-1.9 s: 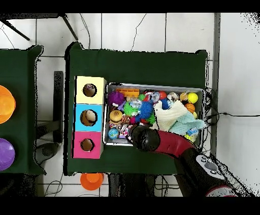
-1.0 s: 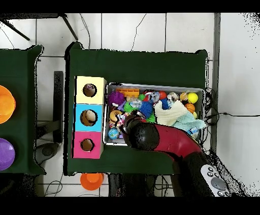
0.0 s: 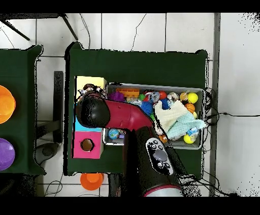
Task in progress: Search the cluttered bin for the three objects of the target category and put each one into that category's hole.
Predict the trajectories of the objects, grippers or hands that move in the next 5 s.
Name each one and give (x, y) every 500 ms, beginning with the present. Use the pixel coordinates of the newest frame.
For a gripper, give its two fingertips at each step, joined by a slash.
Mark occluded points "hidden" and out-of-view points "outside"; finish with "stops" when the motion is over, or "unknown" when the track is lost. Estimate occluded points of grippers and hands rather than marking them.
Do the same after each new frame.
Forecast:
colorful wrapped candy: (88, 93) (92, 88) (97, 84) (100, 83) (98, 83) (92, 87) (88, 91) stops
gripper: (92, 93)/(92, 93) (99, 86)/(99, 86) (103, 84)/(103, 84) (105, 82)/(105, 82) (103, 83)/(103, 83) (97, 87)/(97, 87) (93, 91)/(93, 91) (91, 93)/(92, 93) (88, 96)/(94, 91) (88, 96)/(94, 90) (87, 99)/(93, 93)

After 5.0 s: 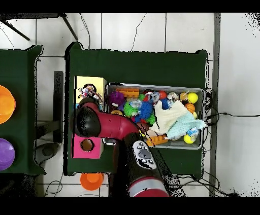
gripper: (87, 99)/(93, 93) (87, 113)/(93, 106) (96, 108)/(102, 102) (106, 105)/(112, 99) (118, 105)/(125, 100) (120, 110)/(126, 105) (119, 115)/(125, 110) (117, 118)/(124, 113) (118, 122)/(124, 117) (118, 126)/(124, 121) (118, 124)/(124, 120)

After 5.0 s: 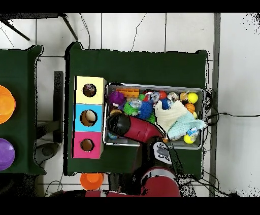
toy hamburger: (116, 115) (116, 113) (116, 111) (116, 108) stops
gripper: (118, 124)/(124, 119) (119, 120)/(124, 116) (119, 119)/(124, 114) (121, 113)/(126, 109) (119, 116)/(124, 112) (114, 120)/(120, 116) (113, 121)/(119, 116) (111, 121)/(117, 117) (112, 122)/(117, 117) (112, 122)/(118, 118) (110, 128)/(116, 123)

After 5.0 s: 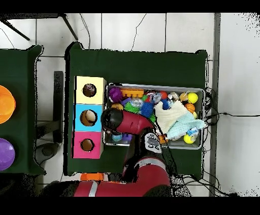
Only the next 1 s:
gripper: (110, 129)/(116, 124) (110, 133)/(114, 130) (111, 131)/(113, 129)

